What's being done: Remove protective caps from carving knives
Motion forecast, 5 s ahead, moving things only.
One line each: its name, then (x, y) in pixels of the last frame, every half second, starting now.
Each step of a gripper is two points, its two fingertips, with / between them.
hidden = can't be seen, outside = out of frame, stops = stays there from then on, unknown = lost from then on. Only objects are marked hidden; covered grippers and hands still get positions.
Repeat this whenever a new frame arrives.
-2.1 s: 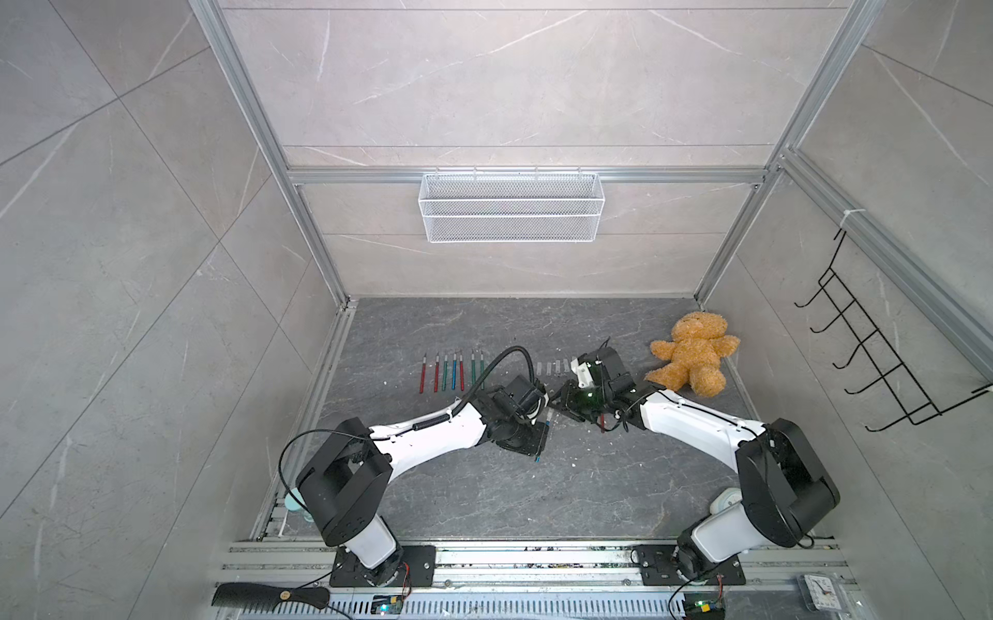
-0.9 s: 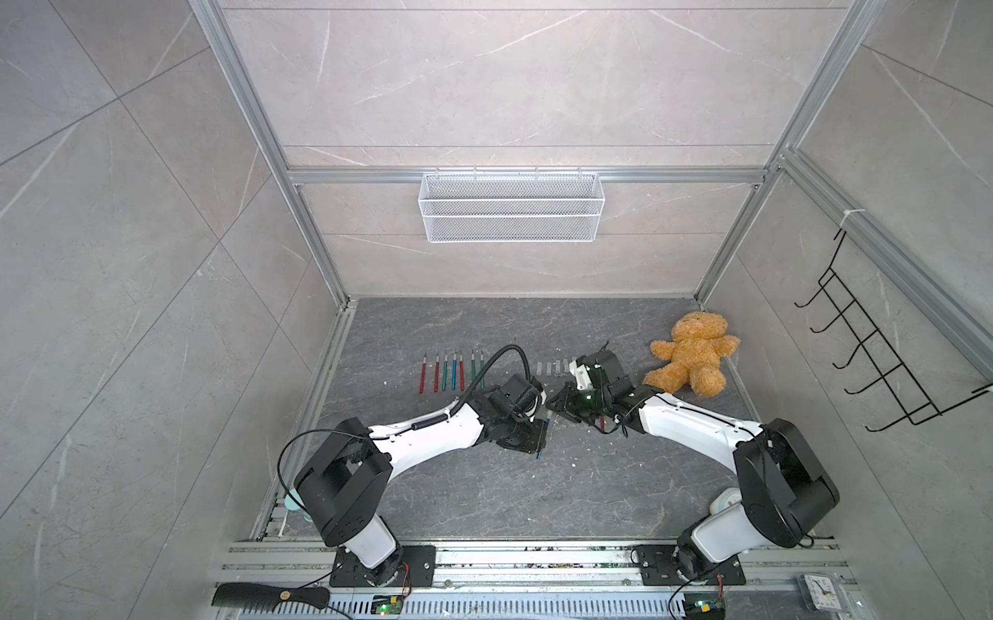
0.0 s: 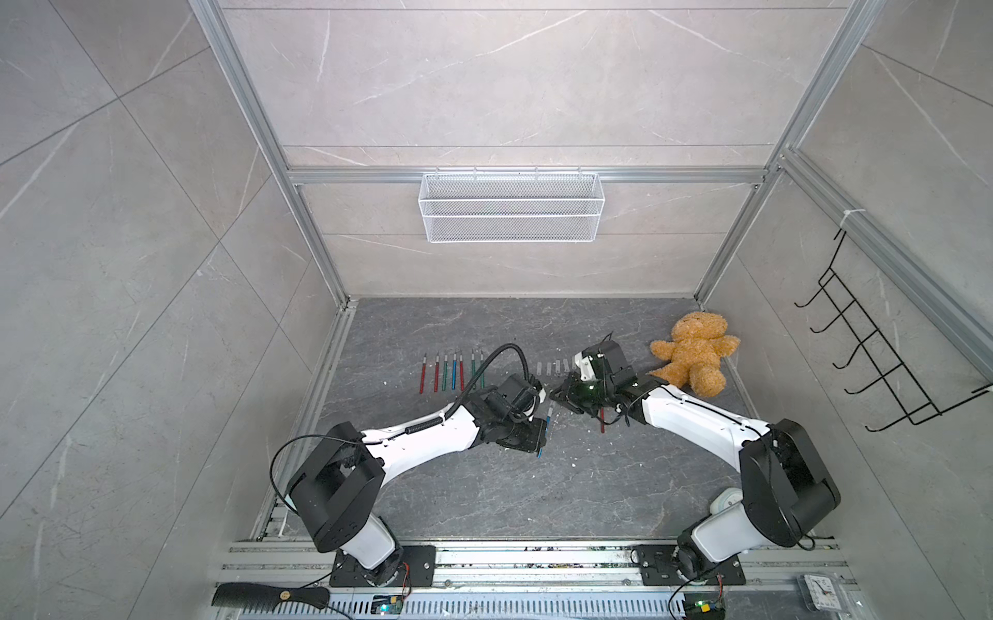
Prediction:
blue carving knife: (543, 432) (538, 425) (524, 412) hidden hidden hidden hidden hidden hidden (490, 372) (490, 372)
robot's left gripper: (542, 442)/(544, 443) (538, 437)/(540, 438) (509, 406)/(510, 406) (493, 381)/(495, 381) stops
robot's right gripper: (551, 396)/(554, 398) (565, 377)/(569, 379) (567, 385)/(570, 387) (563, 398)/(566, 399) stops

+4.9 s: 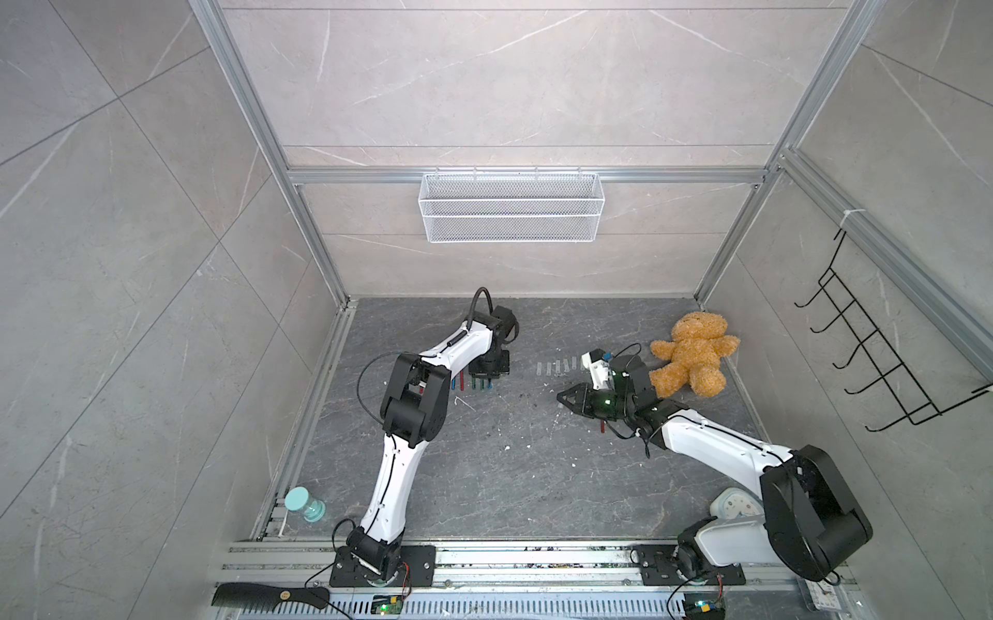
robot's left gripper: (489, 378)/(492, 378) (489, 380)/(492, 380) (486, 380)/(493, 380) (486, 376)/(496, 376) (478, 353)/(502, 352) (441, 366)/(482, 365) (408, 387)/(451, 390) stops
robot's right gripper: (558, 397)/(560, 398) (558, 397)/(560, 398) (558, 397)/(560, 398) (558, 397)/(560, 398) (559, 398)/(561, 399) (543, 387)/(547, 388) (528, 374)/(531, 375) (525, 370)/(528, 371) (527, 367)/(530, 368) stops

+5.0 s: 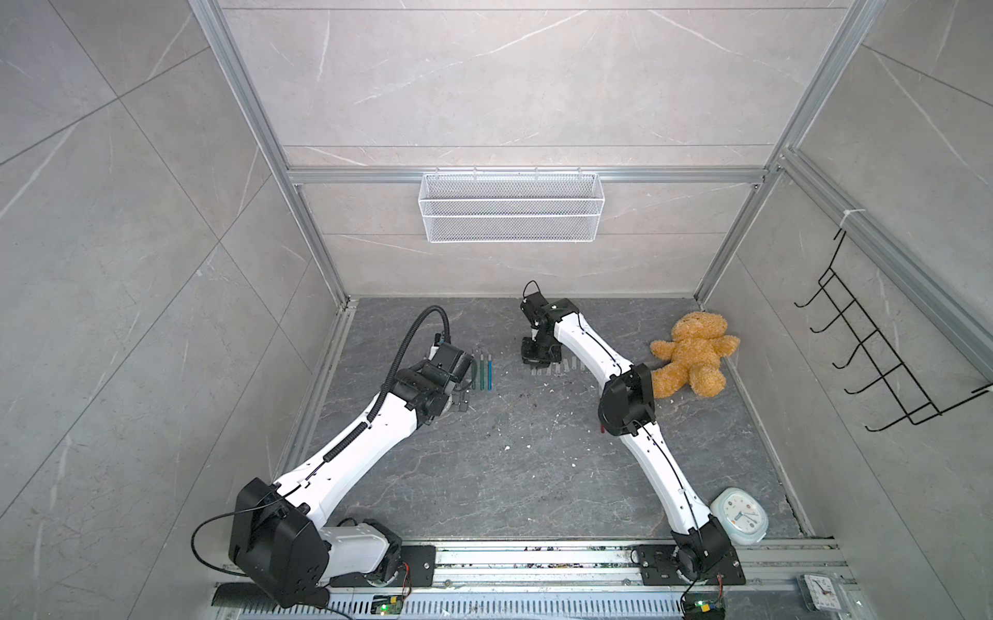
robot's left gripper: (414, 386)/(456, 391) (415, 385)/(457, 390) (414, 386)/(456, 391) (420, 385)/(462, 390) (443, 388)/(484, 394) (505, 398)/(545, 407) (552, 409)/(590, 416) (561, 418)/(599, 424) (571, 421)/(608, 427) (577, 421)/(609, 427) (579, 421)/(605, 426)
robot's right gripper: (532, 367)/(535, 367) (530, 367)/(537, 368) (528, 362)/(536, 363) (532, 342)/(544, 343) (552, 329)/(573, 329) (612, 341)/(650, 348) (640, 353)/(688, 366) (650, 358)/(699, 372) stops

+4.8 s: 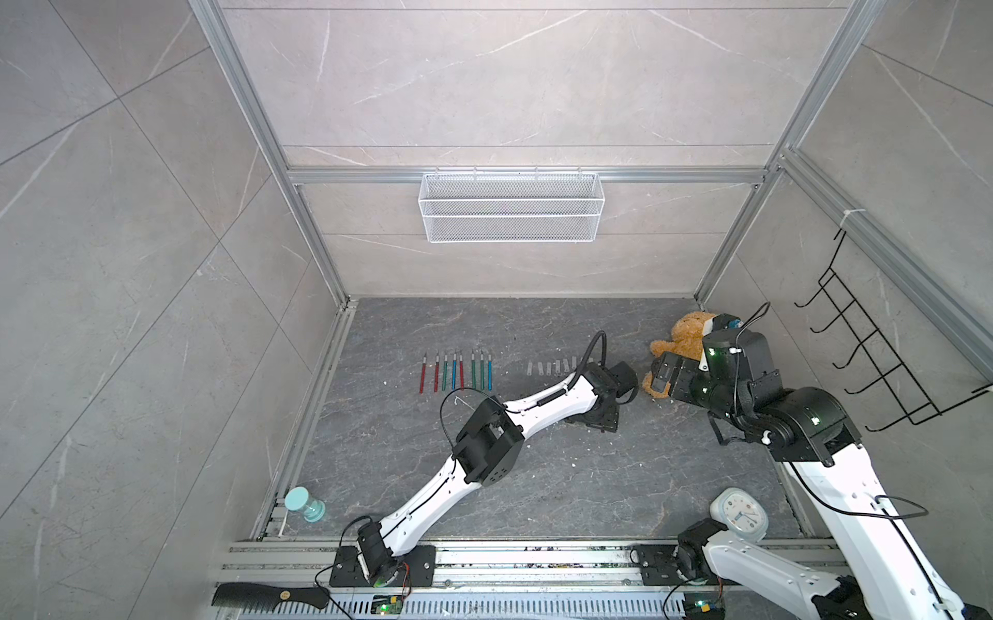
robot's left gripper: (578, 421)/(607, 427) (580, 422)/(602, 426) (583, 423)/(598, 426) (586, 423)/(596, 425) (590, 424)/(593, 425) (573, 431)/(575, 431) (567, 420)/(569, 420) (557, 436)/(559, 436) stops
robot's right gripper: (654, 364)/(703, 378) (652, 366)/(699, 379) (649, 366)/(696, 379) (647, 366)/(694, 380) (646, 366)/(693, 380) (646, 365)/(693, 379) (625, 359)/(664, 372) (583, 360)/(607, 370) (566, 370)/(583, 378) (566, 378)/(580, 385) (566, 384)/(575, 388)

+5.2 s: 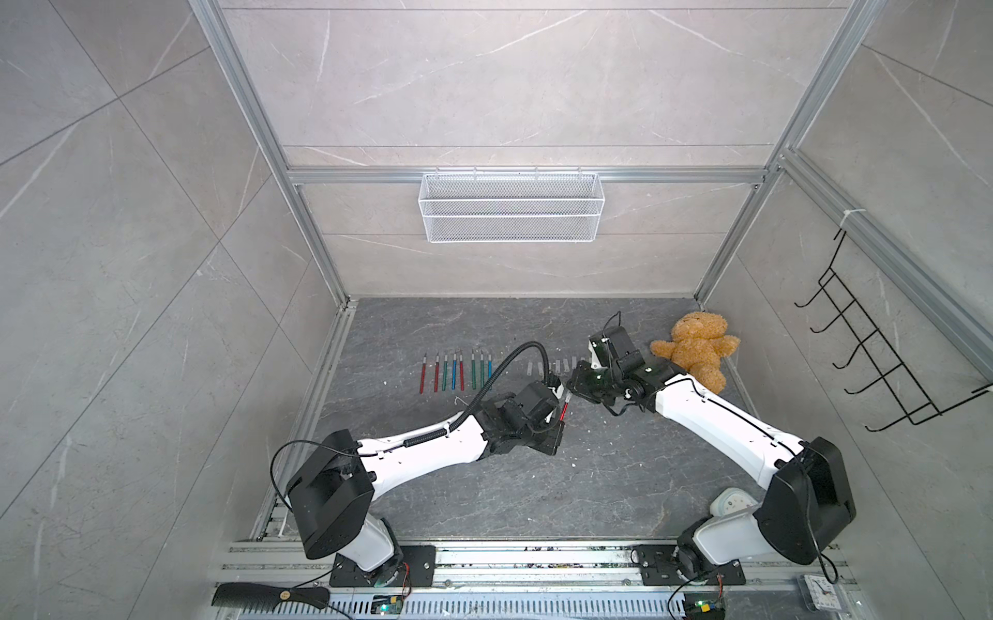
red carving knife: (563, 411) (560, 410) (550, 407) (541, 405) hidden hidden hidden hidden hidden (498, 372) (498, 372)
clear protective cap: (569, 391) (569, 391) hidden hidden hidden hidden (598, 402) (595, 405) stops
robot's left gripper: (556, 434)/(558, 434) (556, 434)/(558, 434) (554, 437)/(556, 437) (537, 426)/(539, 426) (505, 388)/(507, 388) (500, 386)/(502, 386) stops
robot's right gripper: (567, 384)/(574, 387) (569, 386)/(572, 387) (573, 370)/(576, 371) (585, 353)/(588, 354) (593, 368)/(596, 369) (599, 383)/(602, 384) (597, 393)/(600, 394) (594, 395)/(597, 396) stops

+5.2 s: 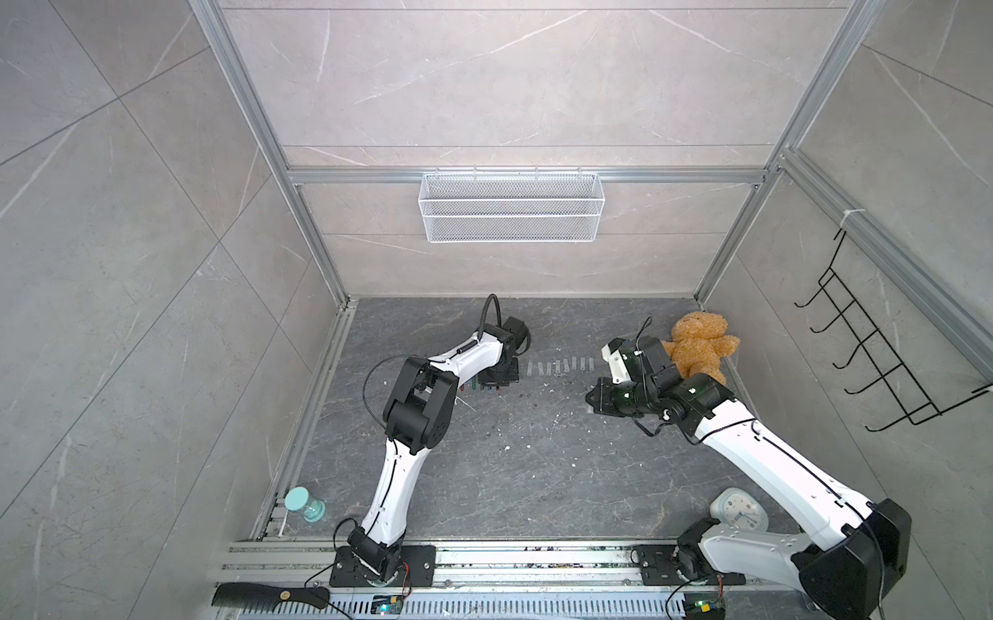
clear protective cap: (588, 408) (587, 408) (586, 409) (578, 400) (567, 391) (550, 384) (532, 378) (521, 373) stops
robot's left gripper: (495, 383)/(500, 383) (495, 381)/(501, 381) (495, 358)/(510, 358) (466, 314)/(507, 311) (414, 372)/(458, 373) (395, 385)/(439, 385) stops
robot's right gripper: (587, 399)/(590, 399) (586, 399)/(589, 400) (585, 401)/(588, 401) (579, 393)/(583, 393) (565, 380)/(568, 380) (548, 368)/(551, 368) (532, 372)/(535, 372) (514, 369)/(517, 369) stops

